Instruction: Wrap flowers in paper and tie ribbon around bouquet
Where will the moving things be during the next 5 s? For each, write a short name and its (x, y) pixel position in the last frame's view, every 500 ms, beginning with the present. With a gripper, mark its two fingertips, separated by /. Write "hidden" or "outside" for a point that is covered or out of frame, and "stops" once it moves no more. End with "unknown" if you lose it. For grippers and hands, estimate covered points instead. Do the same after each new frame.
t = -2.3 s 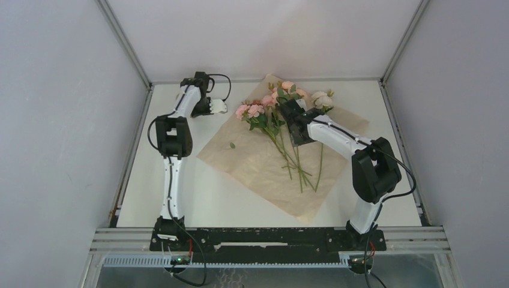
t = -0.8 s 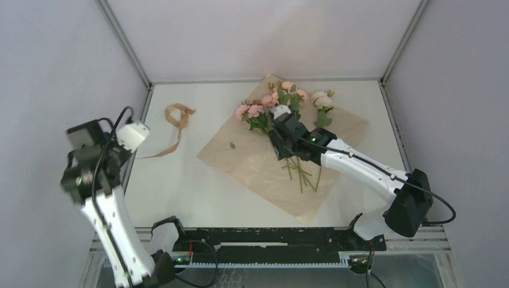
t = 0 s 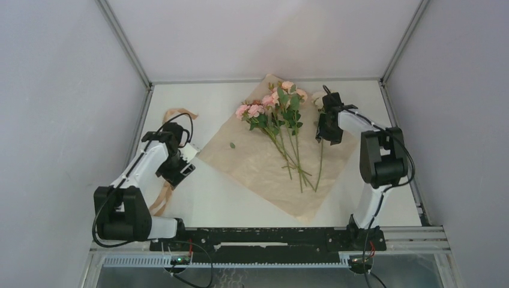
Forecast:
wrapping paper: (284, 146) (284, 146) (284, 146) (284, 146) (284, 146) (284, 146) (285, 146) (282, 144) (270, 142) stops
white flower stem: (321, 131) (315, 128) (292, 116) (290, 119) (291, 120) (291, 120) (291, 120) (289, 120) (280, 119) stops
pink flower cluster stem: (268, 134) (268, 134) (268, 134) (268, 134) (268, 134) (268, 134) (268, 134) (264, 131) (254, 130) stops
pink rose stem: (277, 131) (277, 131) (277, 131) (277, 131) (277, 131) (277, 131) (277, 131) (273, 129) (265, 128) stops
peach flower stem: (292, 127) (292, 127) (292, 127) (292, 127) (292, 127) (292, 127) (292, 127) (289, 127) (282, 127) stops
small green leaf: (232, 146) (232, 146) (232, 146) (232, 146) (232, 146) (232, 146) (233, 144) (231, 132) hidden hidden hidden
robot's left gripper: (160, 177)/(173, 188) (174, 156)/(189, 166) (179, 155)/(195, 164) (187, 155)/(201, 162) (205, 165)/(219, 158) (223, 179)/(235, 169) (228, 169)/(233, 165) (228, 158)/(228, 158) (207, 151)/(213, 147) (198, 130)/(212, 135) (201, 151)/(212, 161)
robot's right gripper: (320, 141)/(331, 143) (323, 141)/(323, 141) (294, 120)/(294, 120) (293, 128)/(304, 126) (278, 134)/(287, 132) (257, 164)/(259, 163) (246, 161)/(248, 161) (255, 153)/(258, 152) (277, 168)/(282, 167) (262, 203)/(266, 194) (266, 212)/(264, 201)

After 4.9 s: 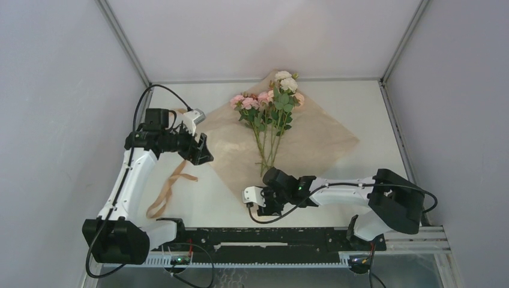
wrapping paper: (270, 142) (270, 140) (270, 138) (270, 137) (270, 135) stops
robot's left gripper: (202, 149)/(213, 158) (206, 160)/(214, 174) (237, 172)/(235, 193) (251, 175)/(249, 190) (254, 183)/(254, 183) (259, 163)/(259, 163) (254, 163)/(254, 163) (252, 162)/(252, 162) (249, 161)/(249, 161) (248, 162)/(248, 163) (233, 167)/(235, 175)
robot's right gripper: (265, 212)/(263, 200) (263, 206)/(263, 206) (265, 191)/(265, 191) (266, 187)/(266, 187) (277, 160)/(279, 159) (291, 163)/(291, 163) (288, 164)/(294, 163) (274, 182)/(278, 180) (279, 174)/(287, 170) (277, 182)/(277, 182) (281, 181)/(281, 181)

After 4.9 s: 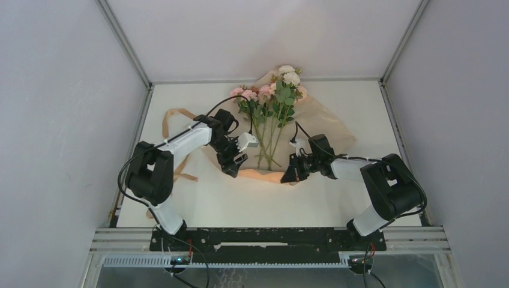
robot's left gripper: (232, 165)/(236, 176) (235, 184)/(235, 184) (241, 178)/(243, 190) (251, 171)/(255, 183) (256, 177)/(256, 179) (261, 173)/(261, 173) (257, 173)/(257, 173) (250, 156)/(253, 161) (260, 179)/(260, 181) (247, 181)/(247, 182) (223, 186)/(223, 187)
robot's right gripper: (281, 180)/(281, 180) (284, 190)/(284, 190) (289, 187)/(289, 187) (290, 186)/(290, 186) (291, 185)/(291, 185) (302, 178)/(304, 178) (283, 179)/(283, 179) (288, 184)/(288, 184) stops

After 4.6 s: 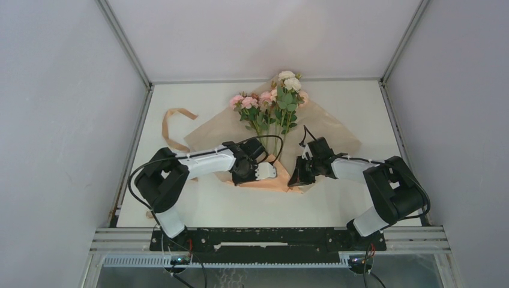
robot's left gripper: (240, 182)/(240, 183) (224, 182)/(225, 184) (260, 179)/(260, 181) (259, 180)/(260, 182) (258, 179)/(259, 180) (258, 179)/(259, 180) (256, 177)/(257, 178) (256, 177)/(257, 179) (268, 157)/(270, 160) (287, 174)/(288, 178) (290, 170)/(293, 174)
robot's right gripper: (290, 184)/(290, 184) (290, 184)/(290, 184) (290, 184)/(290, 184) (281, 184)/(281, 184) (289, 186)/(289, 186) (308, 178)/(308, 178) (280, 175)/(280, 175) (307, 187)/(307, 187) (313, 182)/(313, 182) (312, 182)/(312, 182) (321, 175)/(325, 177)

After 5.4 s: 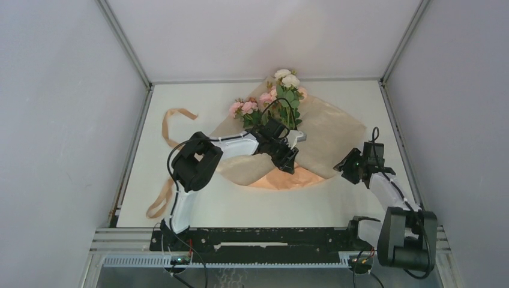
wrapping paper: (282, 137) (276, 136) (269, 135) (273, 136) (278, 136) (276, 133) (267, 132) (254, 132) (248, 132) stops
white flower stem: (289, 118) (289, 117) (289, 117) (289, 117) (288, 117) (287, 115) (285, 115) (283, 117) (282, 117) stops
pink flower cluster stem: (263, 131) (262, 130) (262, 130) (262, 130) (261, 129) (259, 126) (256, 124) (254, 123) stops
pink rose stem: (274, 128) (274, 128) (273, 127) (273, 127) (272, 127) (271, 125) (269, 124) (268, 125) stops
peach flower stem: (290, 125) (290, 125) (289, 124) (289, 124) (289, 124) (287, 122) (285, 122) (283, 124) (282, 124) stops
robot's left gripper: (291, 169)/(294, 173) (291, 169)/(294, 173) (291, 168)/(294, 172) (290, 168)/(294, 172) (290, 168)/(294, 172) (289, 166)/(293, 169) (276, 160)/(281, 163) (250, 133)/(261, 138) (255, 127)/(267, 131) (265, 135)/(269, 135) (252, 137)/(252, 137)
robot's right gripper: (335, 168)/(342, 174) (334, 167)/(334, 167) (312, 151)/(312, 151) (320, 171)/(330, 177) (306, 175)/(314, 182) (309, 168)/(309, 168) (288, 168)/(288, 168) (279, 176)/(279, 176) stops

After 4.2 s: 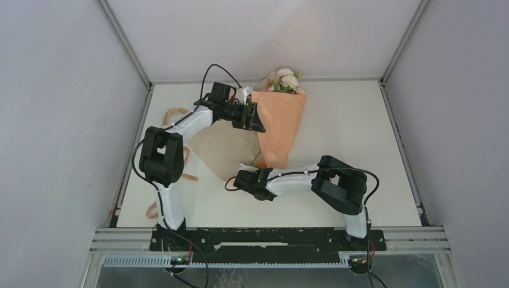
wrapping paper: (248, 132) (247, 134) (246, 136) (246, 138) (246, 138) (246, 138) (246, 139) (253, 147) stops
white flower stem: (282, 117) (280, 118) (278, 118) (276, 119) (276, 119) (276, 119) (276, 120) (283, 127) stops
pink flower cluster stem: (254, 123) (252, 124) (251, 126) (250, 127) (250, 127) (250, 127) (250, 128) (257, 136) stops
pink rose stem: (267, 125) (265, 125) (263, 126) (262, 127) (262, 127) (262, 127) (262, 128) (268, 136) stops
peach flower stem: (282, 124) (280, 124) (278, 125) (276, 125) (276, 126) (276, 126) (276, 126) (283, 134) stops
robot's left gripper: (254, 130)/(266, 131) (266, 134)/(266, 134) (249, 143)/(249, 143) (249, 145)/(249, 145) (250, 145)/(250, 145) (250, 145)/(250, 145) (250, 147)/(250, 147) (262, 157)/(262, 157) stops
robot's right gripper: (279, 176)/(279, 176) (279, 176)/(279, 176) (281, 186)/(283, 180) (270, 162)/(270, 162) (285, 194)/(286, 194) (274, 154)/(288, 156) (281, 150)/(281, 150) (301, 158)/(303, 159) (297, 146)/(297, 146) (307, 132)/(307, 132) (294, 135)/(294, 135)

